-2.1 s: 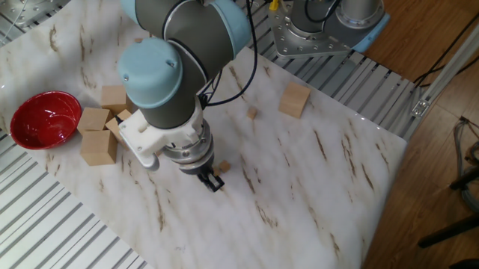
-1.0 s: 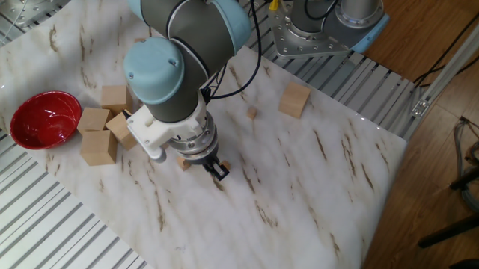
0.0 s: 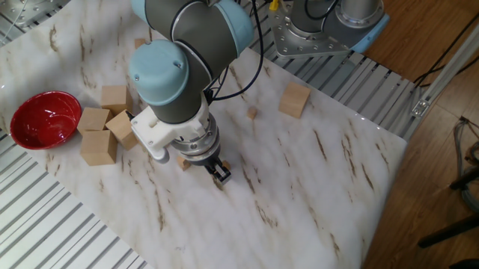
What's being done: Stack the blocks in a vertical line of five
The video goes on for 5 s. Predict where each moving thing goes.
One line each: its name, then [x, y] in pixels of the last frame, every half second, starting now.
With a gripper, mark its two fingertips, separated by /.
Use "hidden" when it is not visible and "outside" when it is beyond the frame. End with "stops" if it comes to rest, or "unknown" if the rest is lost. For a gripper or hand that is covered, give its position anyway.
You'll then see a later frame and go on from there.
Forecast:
small wooden cube: [213, 171] [213, 171] [213, 171] [213, 171] [212, 171] [210, 171] [209, 172] [203, 173] [194, 168] [182, 160] [173, 154]
gripper: [220, 176]/[210, 165] [222, 177]/[211, 165] [222, 177]/[211, 165] [220, 177]/[210, 166] [217, 176]/[209, 167] [217, 176]/[211, 169] [214, 177]/[208, 171] [206, 176]/[202, 172] [196, 167]/[194, 165] [183, 158]/[183, 158] [172, 151]/[172, 151]

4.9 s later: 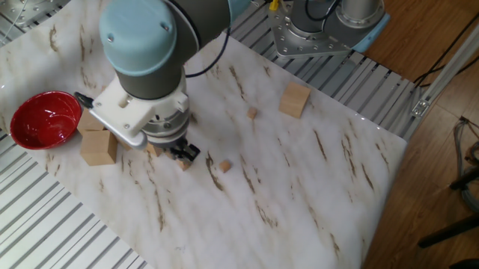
small wooden cube: [173, 154] [171, 153] [168, 152] [166, 151] [166, 154] [165, 157] [165, 160] [165, 160] [164, 157] [167, 155] [176, 152]
gripper: [173, 152]/[173, 152] [165, 146]/[165, 146] [165, 147]/[165, 147] [168, 149]/[167, 149] [171, 154]/[171, 153] [168, 157]/[168, 157] [169, 159]/[169, 159] [166, 161]/[166, 160] [166, 158]/[165, 157] [172, 154]/[171, 154] [180, 152]/[180, 152]

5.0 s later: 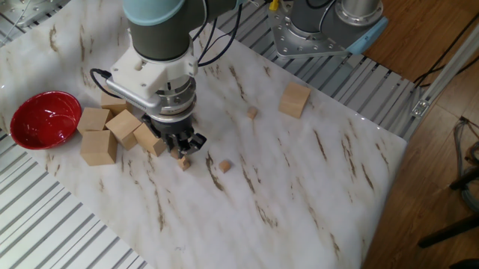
gripper: [179, 153]/[178, 153] [184, 149]/[183, 148] [184, 147]/[183, 147] [182, 148]/[181, 148] [182, 149]/[182, 149] [184, 147]/[184, 147] [185, 146]/[185, 146] stops

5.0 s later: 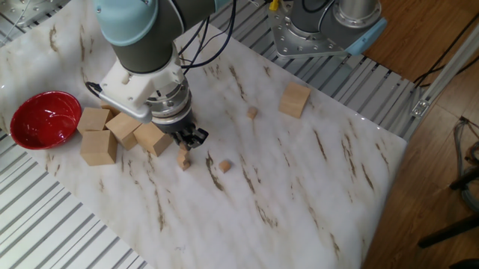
gripper: [187, 144]/[186, 144] [187, 145]/[187, 144] [187, 144]/[187, 144] [188, 144]/[186, 143] [188, 144]/[185, 143] [189, 145]/[184, 143] [191, 145]/[184, 142] [192, 144]/[181, 140] [192, 143]/[180, 139] [191, 144]/[178, 140] [189, 139]/[174, 137]

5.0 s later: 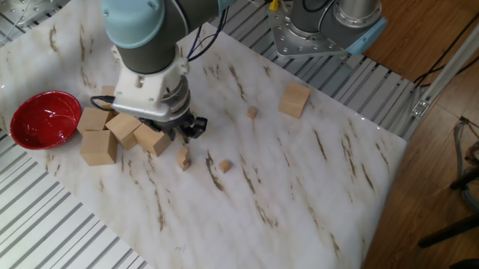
large wooden cube: [152, 138] [152, 138] [155, 137] [157, 142] [154, 147] [153, 148] [151, 149] stops

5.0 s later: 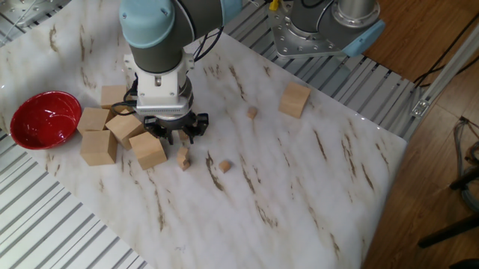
small wooden cube: [183, 134] [182, 134] [181, 134] [181, 133] [180, 130] [178, 126] [174, 125] [166, 129] [159, 134] [163, 149] [168, 155]
gripper: [193, 141]/[173, 142] [191, 138]/[174, 139] [189, 137]/[177, 138] [188, 137]/[178, 137] [188, 135]/[178, 135] [186, 131]/[175, 129] [182, 129]/[171, 127] [175, 133]/[164, 130] [168, 138]/[158, 135] [173, 151]/[165, 146] [175, 158]/[168, 153]

